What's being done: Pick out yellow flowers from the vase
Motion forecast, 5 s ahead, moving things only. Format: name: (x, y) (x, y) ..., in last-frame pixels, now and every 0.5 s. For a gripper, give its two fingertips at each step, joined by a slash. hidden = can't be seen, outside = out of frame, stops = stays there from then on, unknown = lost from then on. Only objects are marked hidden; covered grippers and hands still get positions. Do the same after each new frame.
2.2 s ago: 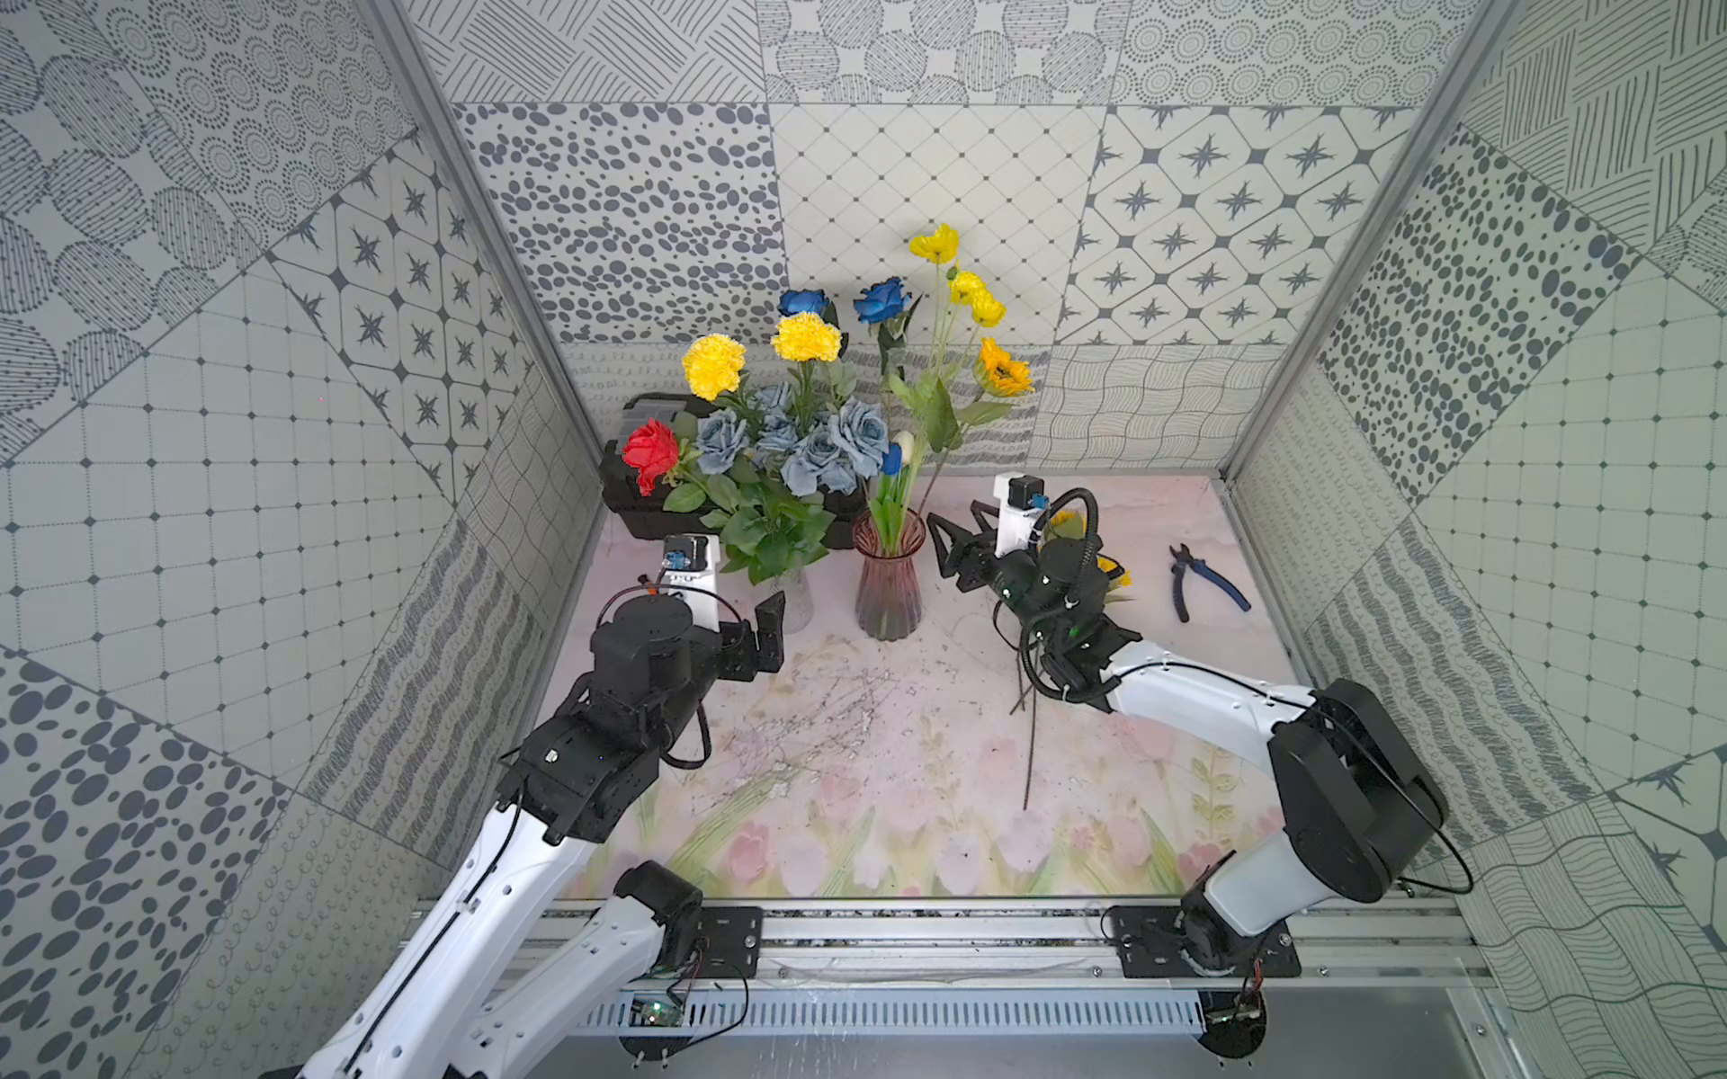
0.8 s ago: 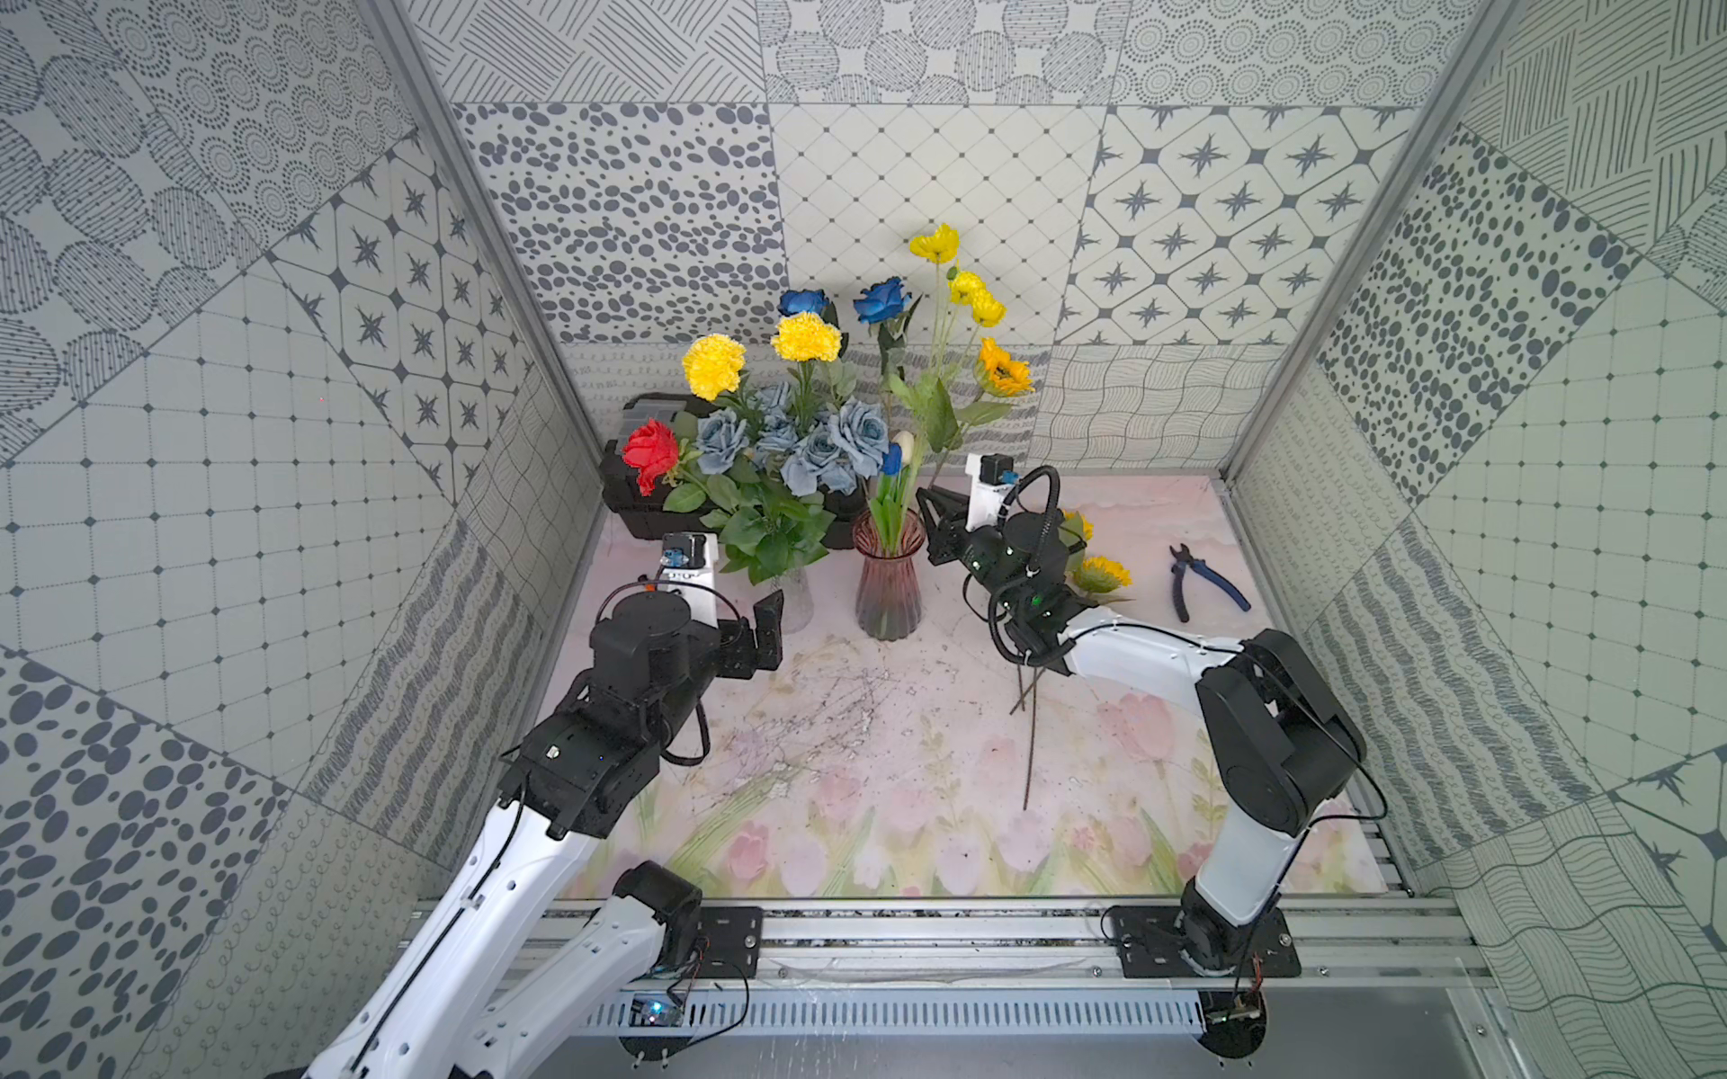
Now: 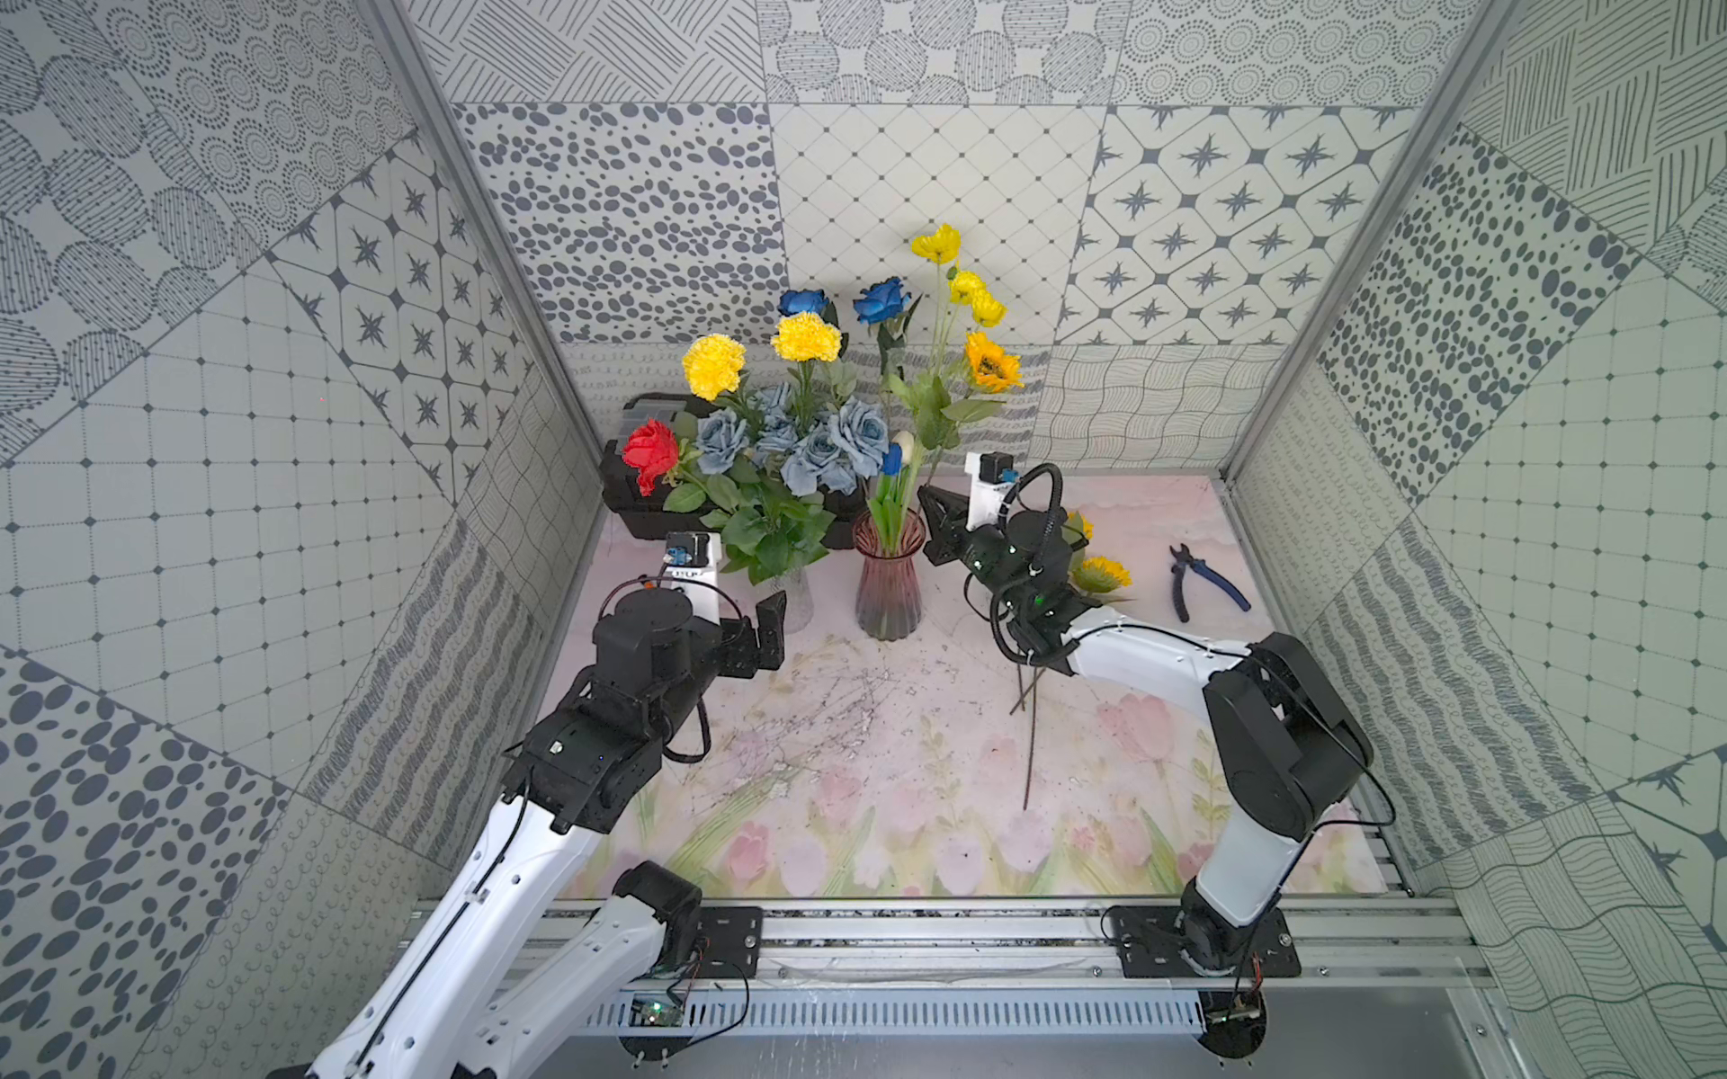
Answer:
yellow sunflower: (947, 442) (980, 402) (1086, 332) (1131, 340) (1076, 510) (1073, 575) (1082, 600) stops
robot's left gripper: (701, 590)/(780, 596) (702, 590)/(781, 596) (705, 591)/(784, 597) (752, 583)/(823, 599) (774, 590)/(840, 611) stops
robot's right gripper: (922, 488)/(924, 487) (948, 449)/(951, 448) (1017, 403)/(1020, 401) (1103, 408)/(1107, 407) (1058, 532)/(1060, 533) (1060, 588)/(1063, 589) (1080, 614)/(1083, 615) (1077, 610)/(1096, 615) (1076, 588)/(1112, 598) (1061, 520)/(1112, 529) (958, 503)/(987, 492)

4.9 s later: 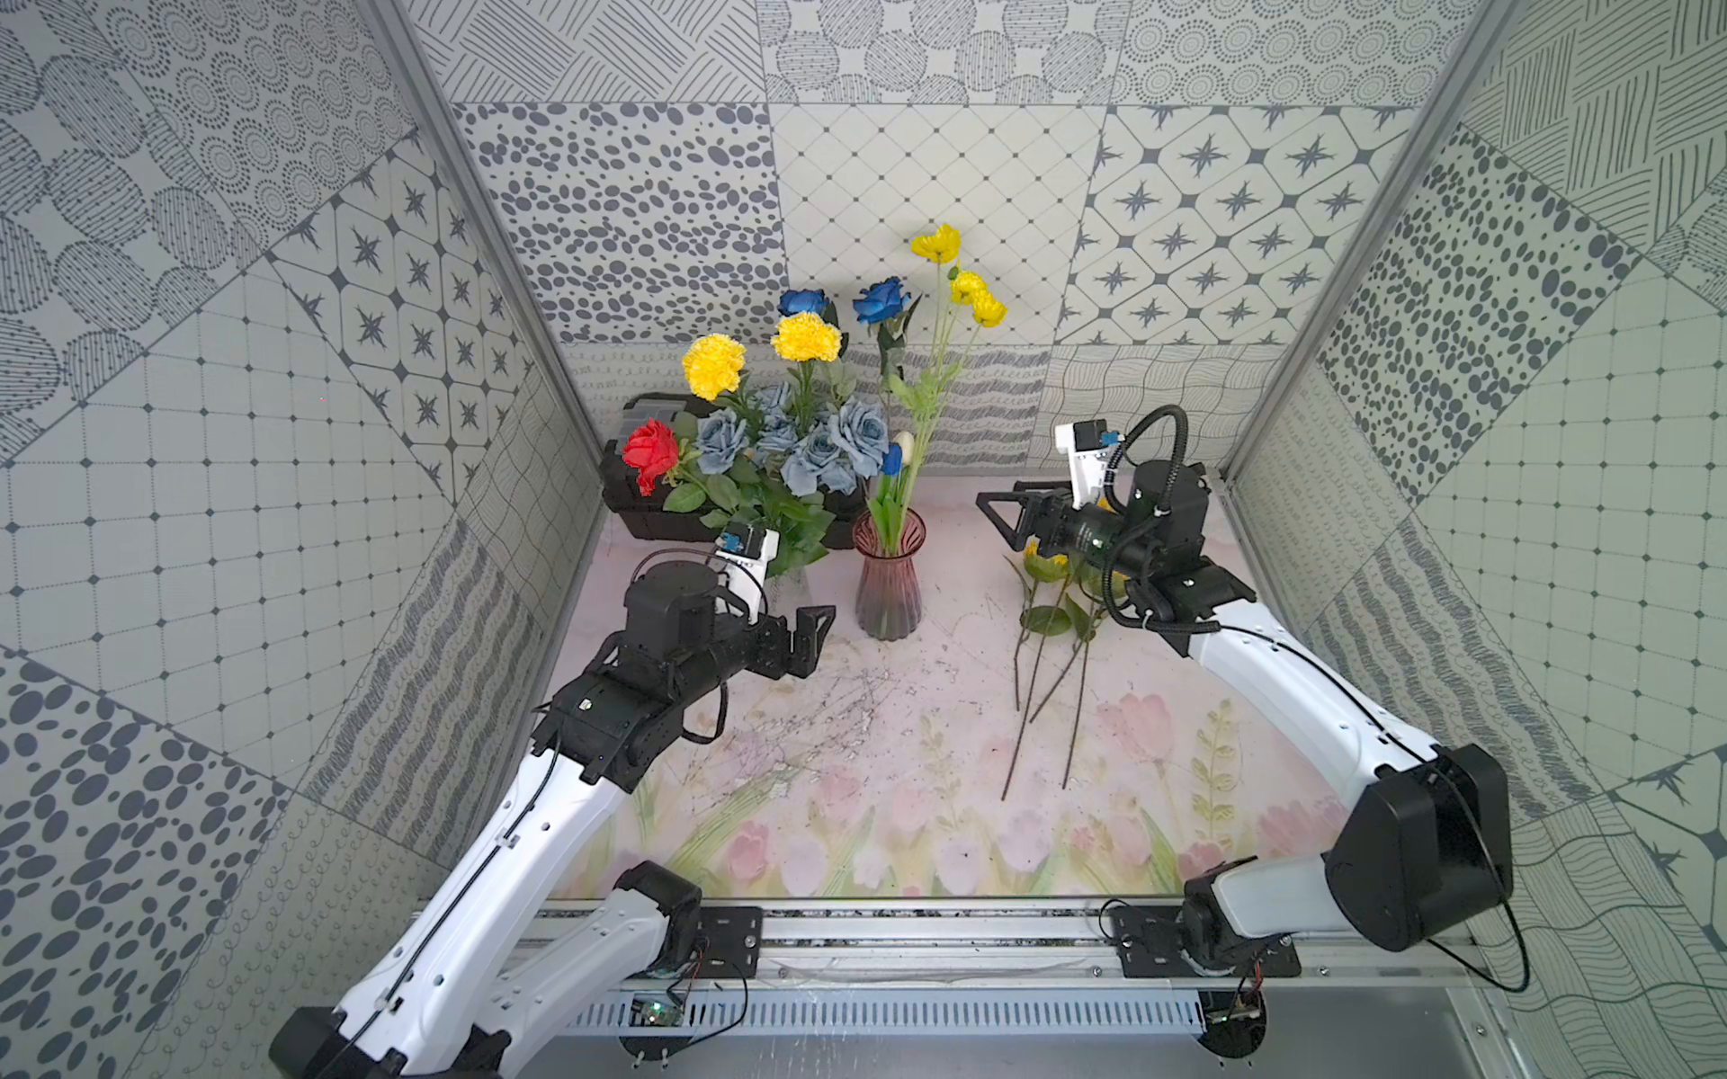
yellow poppy stem with several blooms: (936, 386) (936, 386) (936, 385) (937, 383) (943, 383) (955, 361) (983, 316) (1053, 240) (1151, 225) (1158, 350) (1122, 445)
robot's right gripper: (978, 499)/(1012, 489) (921, 499)/(939, 492) (906, 468)/(916, 464) (907, 465)/(908, 465) (908, 465)/(909, 464) (917, 450)/(918, 449) (934, 424)/(936, 423) (972, 384)/(974, 382) (1037, 370)/(1039, 367) (1100, 409)/(1101, 410) (1050, 540)/(1052, 542)

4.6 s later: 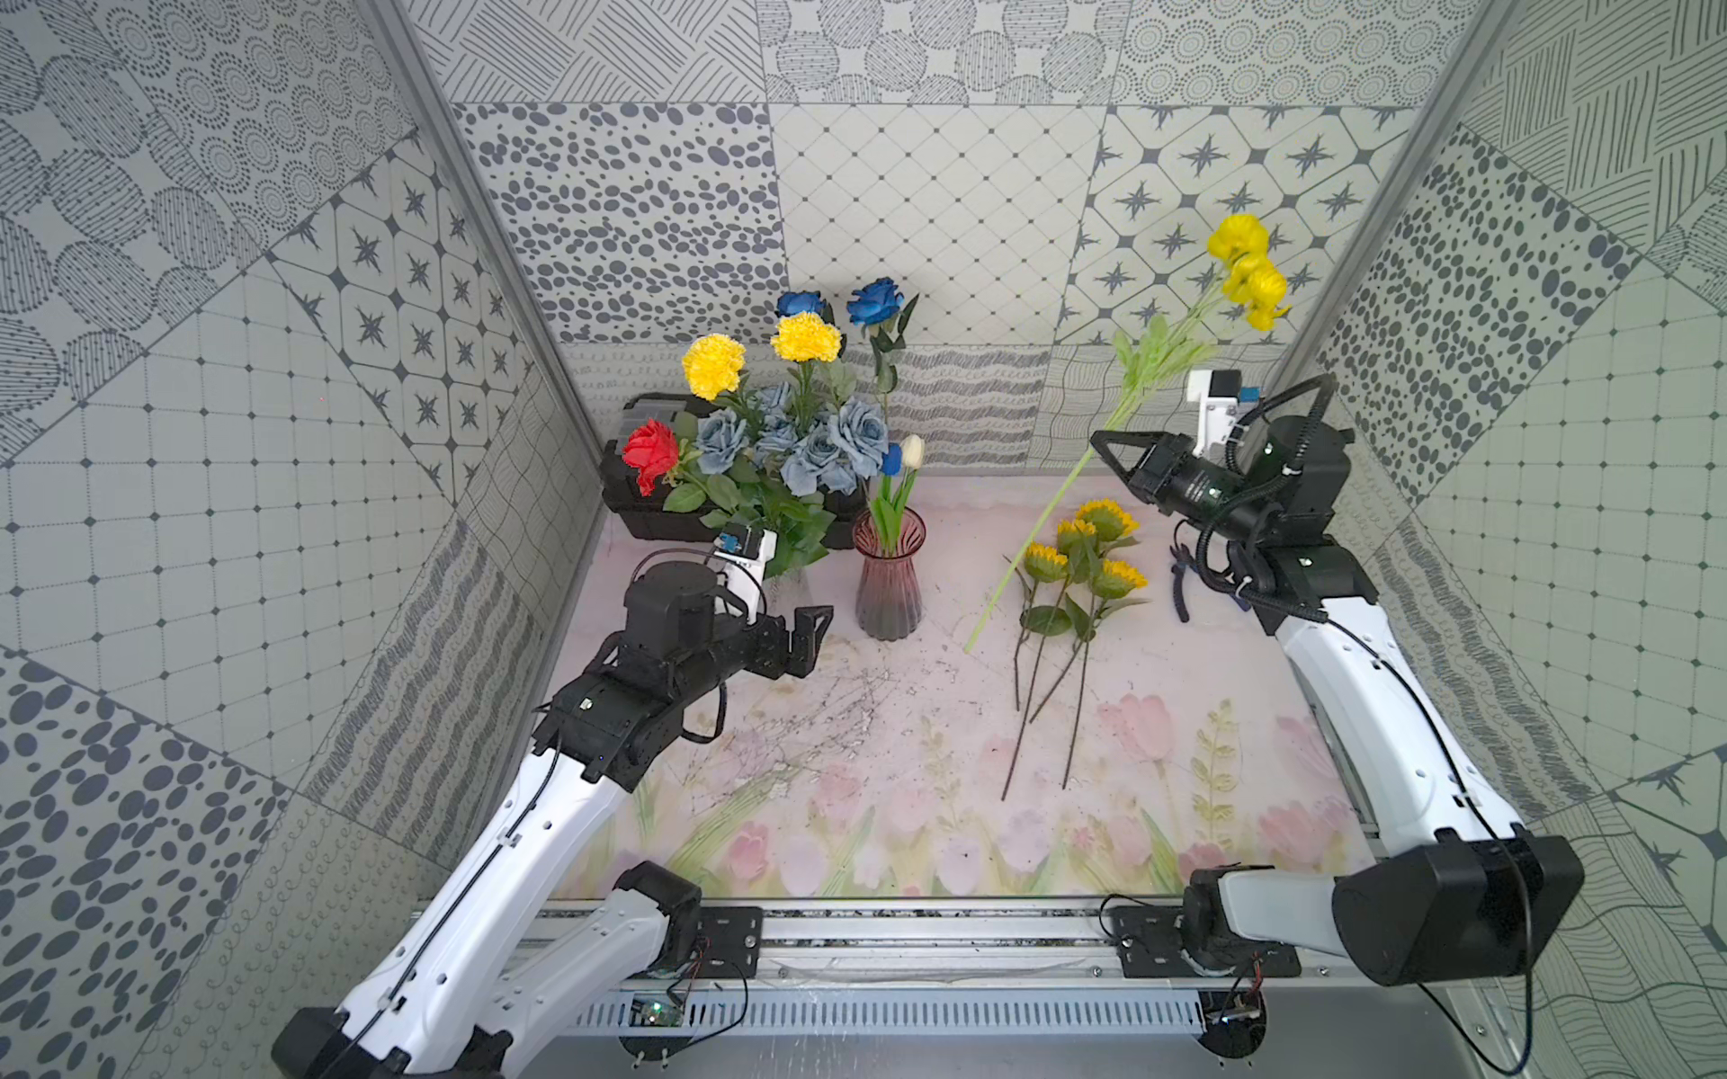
yellow poppy stem with several blooms: (1158, 378) (1114, 462) (1070, 546) (1055, 575) stops
robot's left gripper: (760, 592)/(829, 612) (760, 592)/(829, 612) (760, 592)/(829, 612) (761, 592)/(829, 612) (761, 592)/(829, 611) (751, 593)/(821, 610) (705, 535)/(785, 544) (684, 472)/(755, 466) (698, 409)/(764, 404) (709, 382)/(753, 378) (719, 378)/(745, 377)
robot's right gripper: (1091, 437)/(1092, 439) (1046, 555)/(1048, 557) (1030, 591)/(1032, 593) (1025, 591)/(1036, 600) (1024, 573)/(1049, 593) (1035, 560)/(1070, 583) (1051, 543)/(1096, 561) (1042, 549)/(1085, 567) stops

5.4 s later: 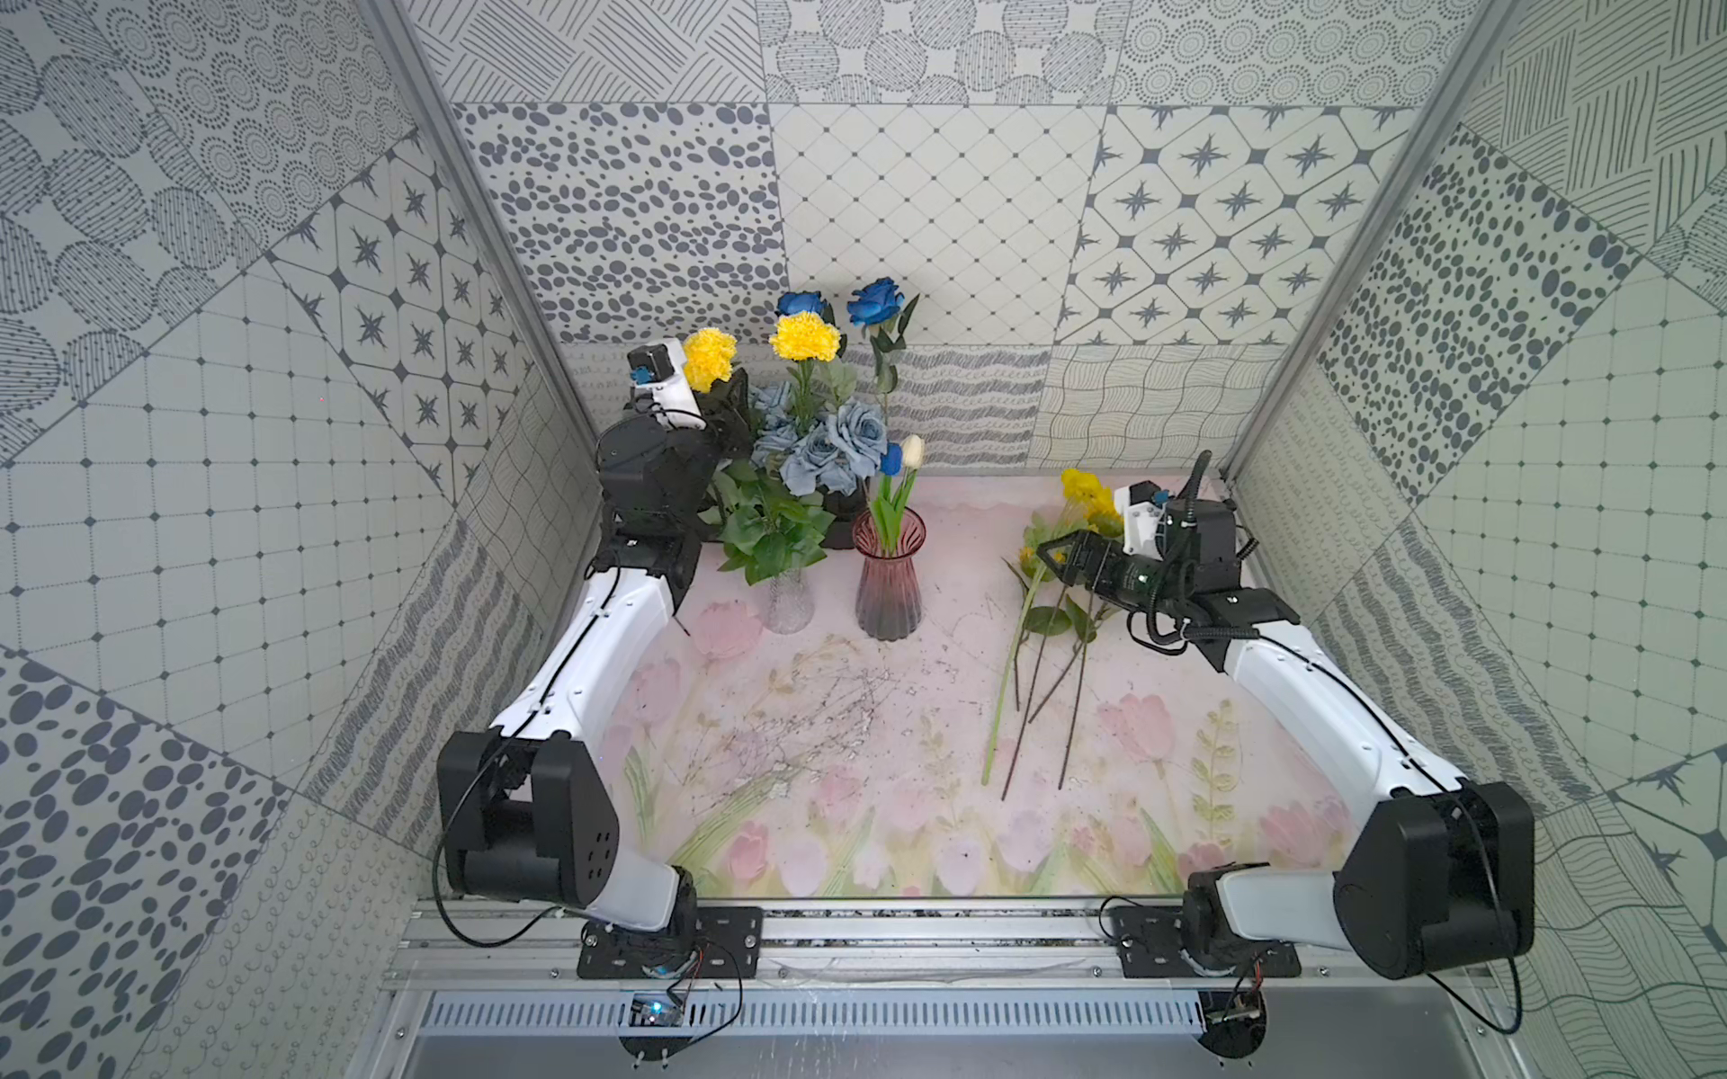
yellow carnation: (737, 440) (734, 442) (742, 434) (737, 413) (710, 351) (680, 321) (722, 380) (765, 416) (785, 429) (793, 426) (815, 475)
yellow carnation: (802, 426) (796, 424) (802, 426) (807, 432) (807, 434) (810, 437) (817, 445) (826, 453) (842, 486) stops
robot's left gripper: (721, 374)/(745, 373) (725, 384)/(750, 383) (732, 378)/(739, 377) (726, 356)/(731, 355) (691, 300)/(697, 301) (667, 276)/(675, 279) (752, 399)/(757, 404) (808, 440)/(812, 444) (799, 402)/(802, 408) (796, 390)/(800, 395) (817, 431)/(821, 434)
robot's right gripper: (1039, 549)/(1081, 570) (1038, 549)/(1082, 570) (1038, 549)/(1082, 570) (1038, 549)/(1082, 570) (1038, 549)/(1081, 570) (1039, 538)/(1080, 552) (950, 559)/(979, 526) (886, 579)/(908, 522) (887, 572)/(912, 514) (887, 576)/(911, 519) (862, 601)/(873, 544)

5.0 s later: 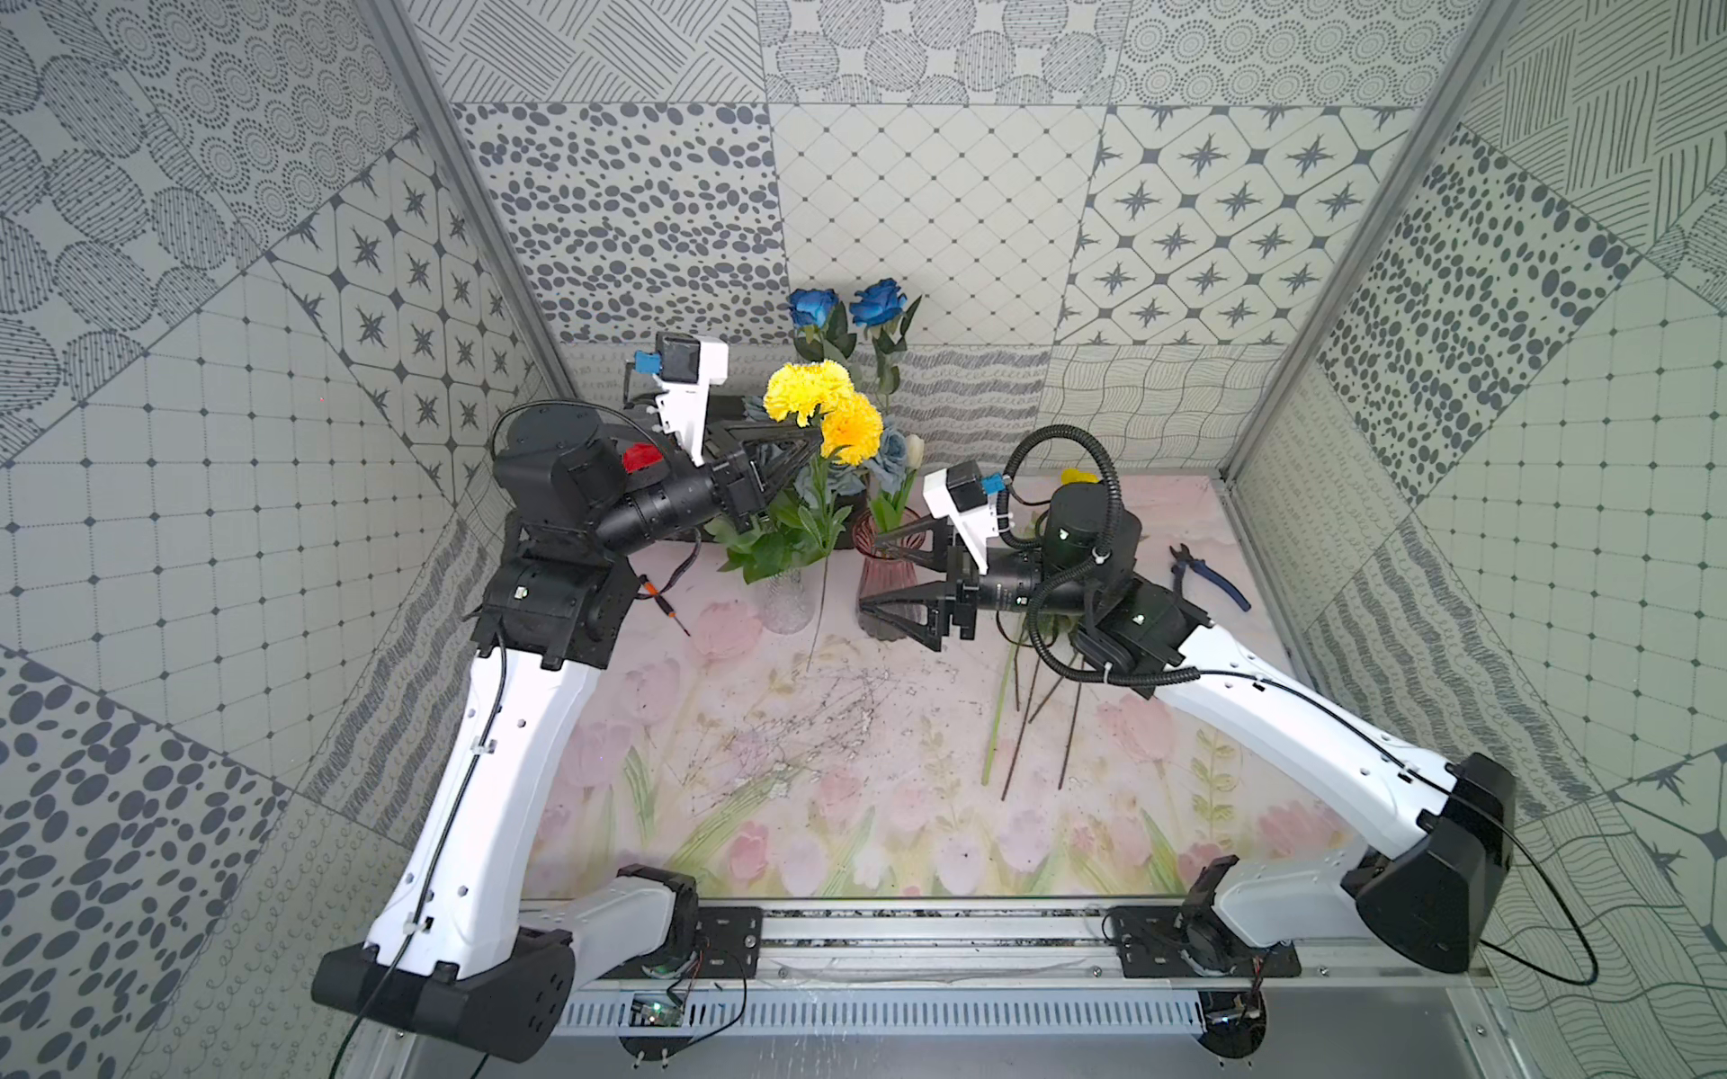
yellow carnation: (815, 475) (834, 470) (839, 467) (881, 432) (1049, 429) (1040, 550) (1041, 577) stops
robot's left gripper: (817, 431)/(821, 434) (835, 427)/(838, 430) (830, 418)/(837, 423) (804, 421)/(843, 451) (770, 458)/(826, 483) (764, 475)/(822, 495) (761, 479)/(820, 499) (763, 480)/(822, 500) (766, 492)/(821, 508) (771, 465)/(830, 488) (775, 434)/(832, 461)
robot's right gripper: (862, 601)/(873, 544) (835, 585)/(843, 558) (838, 566)/(839, 564) (870, 537)/(871, 535) (1025, 495)/(1026, 495) (1047, 597)/(1049, 598) (1058, 619)/(1060, 619) (1047, 614)/(1079, 621) (1046, 583)/(1079, 592) (1036, 587)/(1066, 599) (1033, 587)/(1062, 601)

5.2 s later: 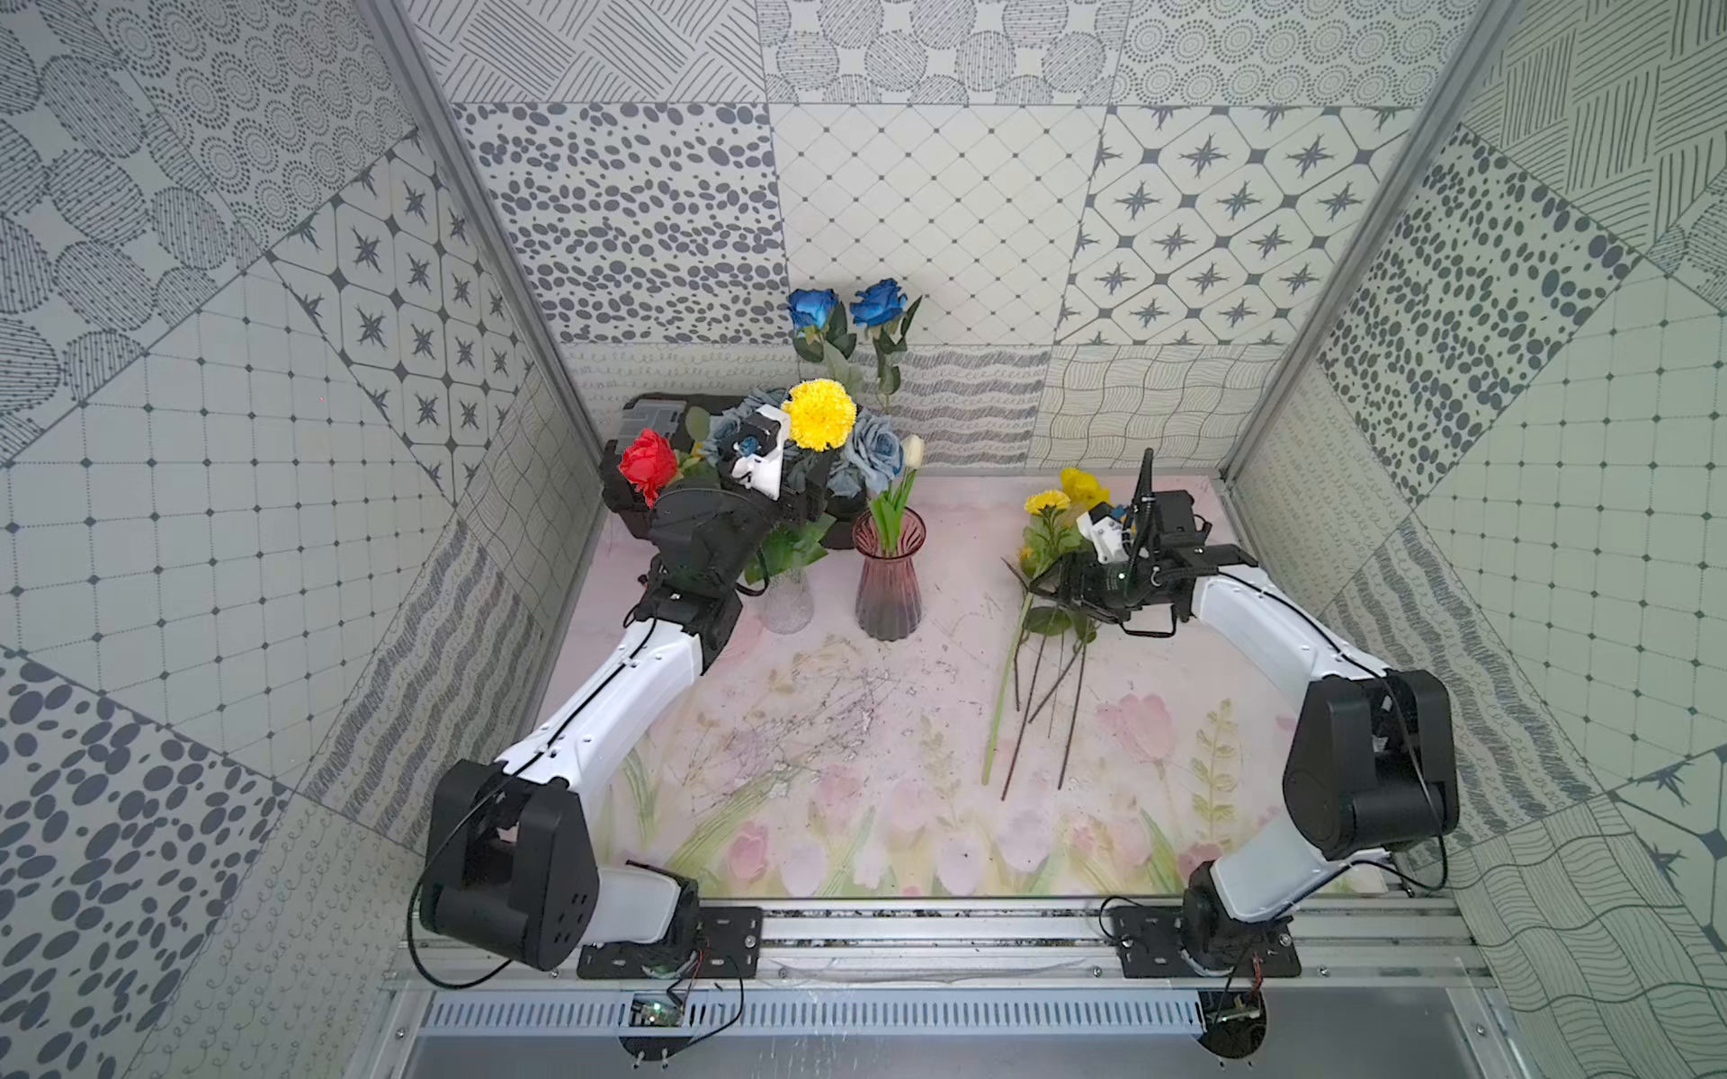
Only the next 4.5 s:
yellow carnation: (810, 472) (810, 456) (808, 444) (794, 416) (774, 376) (753, 337) (714, 337) (727, 392) (773, 447) (802, 456)
robot's left gripper: (778, 421)/(834, 446) (808, 408)/(835, 422) (819, 401)/(828, 405) (819, 388)/(824, 391) (806, 340)/(812, 343) (778, 297)/(785, 301) (732, 314)/(738, 318) (740, 381)/(745, 383) (804, 443)/(808, 444) (834, 437)/(836, 438)
robot's right gripper: (1032, 587)/(1061, 601) (1030, 587)/(1059, 601) (1029, 585)/(1058, 601) (1028, 583)/(1057, 599) (1027, 580)/(1056, 596) (1025, 582)/(1057, 599) (1021, 573)/(1059, 595) (975, 555)/(1008, 552) (911, 604)/(923, 563) (872, 608)/(878, 568)

